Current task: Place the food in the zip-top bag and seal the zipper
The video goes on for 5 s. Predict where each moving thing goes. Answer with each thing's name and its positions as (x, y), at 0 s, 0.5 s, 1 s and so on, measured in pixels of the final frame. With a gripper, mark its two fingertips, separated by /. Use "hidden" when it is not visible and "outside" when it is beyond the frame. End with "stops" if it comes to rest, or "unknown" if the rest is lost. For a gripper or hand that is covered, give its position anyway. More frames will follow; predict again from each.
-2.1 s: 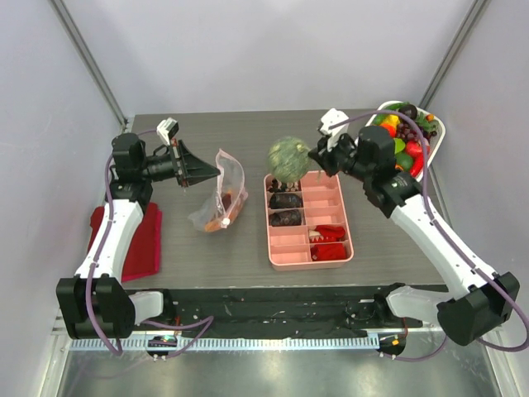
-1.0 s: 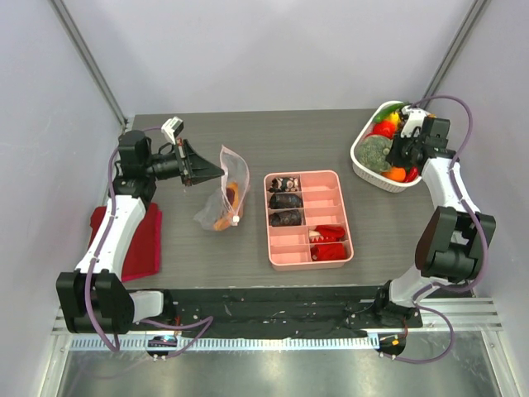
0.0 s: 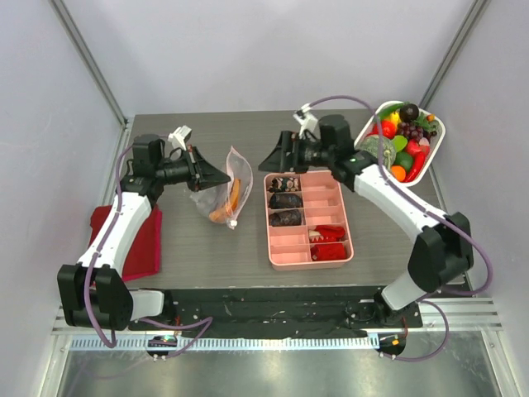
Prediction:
clear zip-top bag: (226, 191) (228, 187) (233, 189) (239, 209) (254, 204) (262, 194) (258, 199) (250, 203) (251, 206) (244, 214) (232, 217)
orange and maroon food slice: (228, 201) (232, 197) (244, 197) (258, 218) (262, 216) (267, 208) (263, 213) (261, 214) (262, 213) (251, 223) (236, 225)
left gripper: (231, 178)/(231, 180) (220, 179)/(220, 181) (202, 190)/(201, 191) (200, 216)/(199, 217) (209, 221)/(208, 224) (226, 191)/(225, 195) (236, 177)/(235, 181) (229, 195)/(228, 198) (220, 201)/(219, 203) (227, 203)/(227, 206) (231, 202)/(231, 204)
right gripper: (259, 165)/(259, 170) (256, 175)/(256, 178) (258, 175)/(259, 178) (260, 188)/(261, 191) (277, 187)/(278, 189) (283, 178)/(284, 180) (277, 182)/(279, 184) (270, 186)/(272, 189) (282, 184)/(283, 186) (290, 181)/(295, 186) (335, 164)/(337, 168)

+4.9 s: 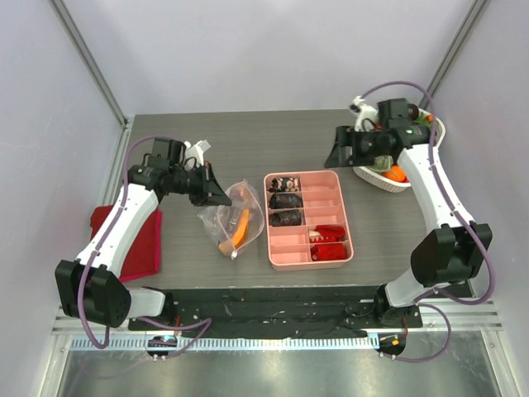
green netted melon: (377, 152) (375, 152) (374, 152) (334, 131) (258, 149) (235, 175) (238, 184) (241, 190) (243, 189) (236, 180) (226, 189)
clear zip-top bag: (232, 218) (231, 212) (229, 202) (228, 198) (228, 198) (227, 200) (224, 198) (220, 195) (215, 191) (216, 196) (207, 216)
orange and maroon food slice: (236, 226) (236, 218) (236, 210) (236, 207) (236, 207) (234, 208) (230, 206) (225, 201) (217, 196) (215, 202) (206, 223)
left gripper: (231, 203)/(231, 205) (231, 196)/(231, 199) (228, 186)/(227, 187) (226, 181)/(226, 183) (226, 181)/(226, 183) (226, 181)/(225, 182) (225, 179)/(224, 181) (224, 177)/(223, 180) (230, 179)/(229, 182) (234, 177)/(234, 180) (236, 175)/(235, 178)
right gripper: (325, 164)/(326, 168) (385, 167)/(391, 171) (383, 160)/(387, 163) (346, 137)/(348, 141) (279, 154)/(280, 157) (258, 177)/(259, 180) (260, 185)/(262, 187) (263, 188)/(265, 190) (265, 188)/(267, 190) (244, 177)/(246, 179) (235, 177)/(237, 180)

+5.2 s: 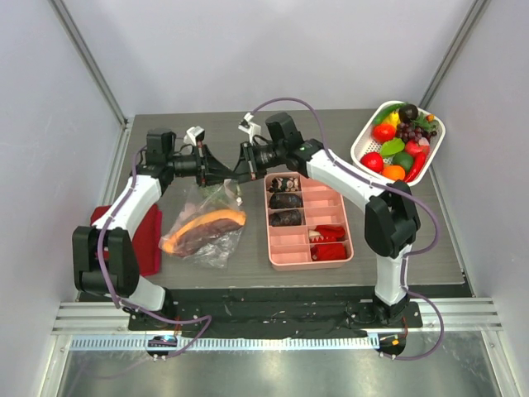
green netted melon: (222, 194) (239, 186) (239, 208) (236, 221) (239, 217) (241, 212) (243, 207) (244, 207) (241, 206) (235, 201) (230, 194)
clear zip-top bag: (204, 223) (221, 220) (220, 224) (218, 230) (227, 217) (233, 210) (237, 207) (239, 208) (237, 205) (236, 199) (231, 195)
orange and maroon food slice: (203, 231) (220, 224) (219, 229) (210, 247) (219, 234) (224, 228) (228, 228) (229, 229) (235, 226) (251, 216) (250, 215)
left gripper: (236, 175)/(236, 177) (239, 178)/(238, 180) (242, 180)/(241, 182) (247, 185)/(246, 187) (249, 187)/(248, 189) (246, 185)/(245, 186) (241, 181)/(240, 182) (240, 182)/(239, 184) (233, 182)/(231, 185) (213, 182)/(213, 183) (201, 176)/(200, 178)
right gripper: (232, 178)/(235, 180) (245, 196)/(247, 198) (251, 220)/(253, 223) (253, 225)/(255, 229) (241, 215)/(246, 222) (257, 211)/(263, 220) (285, 207)/(291, 216) (279, 189)/(286, 197) (262, 196)/(265, 200) (253, 184)/(254, 186) (241, 173)/(242, 176)

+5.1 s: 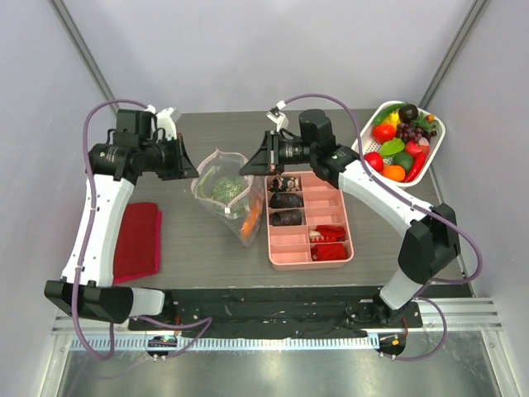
green netted melon: (229, 194) (226, 191) (214, 172) (231, 181) (240, 187) (234, 191) (229, 189) stops
clear zip-top bag: (231, 194) (224, 193) (222, 178) (237, 182) (247, 187) (239, 194) (226, 196) stops
orange and maroon food slice: (250, 215) (245, 215) (229, 200) (250, 198) (262, 204) (245, 217) (223, 211) (227, 209) stops
red apple: (372, 162) (372, 162) hidden hidden hidden (372, 162) (372, 162) (372, 162) (373, 158) (340, 147) (258, 161)
left gripper: (199, 175)/(198, 177) (194, 173)/(193, 175) (192, 162)/(191, 164) (209, 170)/(208, 172) (218, 170)/(217, 173) (215, 170)/(214, 172) (220, 169)/(219, 171) stops
right gripper: (240, 172)/(241, 175) (238, 169)/(240, 171) (246, 159)/(247, 161) (255, 161)/(256, 163) (268, 155)/(270, 157) (303, 131)/(306, 135) (381, 129)/(391, 133) (367, 160)/(385, 161) (365, 160)/(385, 158) (338, 148)/(349, 152) (263, 155)/(263, 176)

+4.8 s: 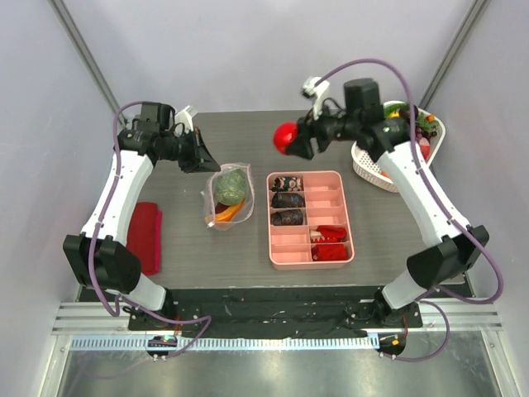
green netted melon: (229, 188) (231, 187) (234, 185) (237, 186) (244, 193) (246, 195) (246, 195) (246, 195) (248, 191) (243, 183) (239, 179)
clear zip-top bag: (228, 196) (230, 196) (234, 195) (237, 194) (242, 203) (245, 206) (245, 206) (246, 205) (247, 201) (244, 192) (239, 186)
orange and maroon food slice: (229, 209) (228, 210) (225, 210) (225, 208) (229, 203) (231, 201) (231, 201) (231, 201) (230, 203) (231, 201) (228, 198)
red apple: (287, 138) (239, 187) (238, 205) (238, 211) (240, 222) (241, 226) (241, 226) (242, 226) (244, 218) (246, 207) (244, 202)
orange fruit: (393, 174) (393, 174) (393, 174) (394, 174) (395, 173) (389, 169) (384, 166) (385, 167) stops
left gripper: (222, 169)/(221, 171) (222, 169)/(222, 171) (223, 169)/(222, 171) (223, 170)/(223, 172) (224, 171)/(224, 174) (236, 190)/(223, 193) (262, 213)/(239, 228) (274, 215)/(261, 228) (256, 202)/(253, 205) (243, 181)/(241, 183) (239, 171)/(237, 172)
right gripper: (290, 133)/(291, 153) (239, 184)/(246, 198) (265, 185)/(282, 188) (347, 142)/(361, 148) (375, 166)/(394, 168) (384, 173)/(404, 175) (383, 173)/(402, 175) (382, 172)/(401, 175) (380, 166)/(401, 172) (394, 136)/(414, 142) (391, 122)/(409, 129)

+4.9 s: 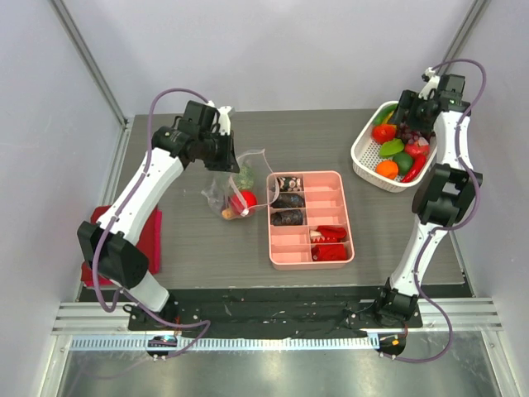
long green chili pepper: (388, 111) (388, 111) (388, 111) (388, 107) (390, 108) (330, 90) (281, 196) (258, 189) (249, 183) stops
left gripper: (240, 171)/(237, 173) (236, 167)/(234, 169) (234, 166)/(232, 168) (233, 167)/(232, 169) (233, 166)/(231, 168) (232, 163)/(231, 165) (231, 167)/(230, 168) (231, 171)/(230, 173) (233, 171)/(231, 173) stops
right gripper: (392, 122)/(411, 130) (382, 115)/(395, 126) (379, 111)/(390, 123) (375, 113)/(385, 122) (377, 114)/(385, 122) (322, 110)/(332, 118) (282, 206)/(289, 214) (258, 200)/(265, 203) (240, 181)/(255, 184) (243, 172)/(264, 173) (261, 174)/(277, 174)

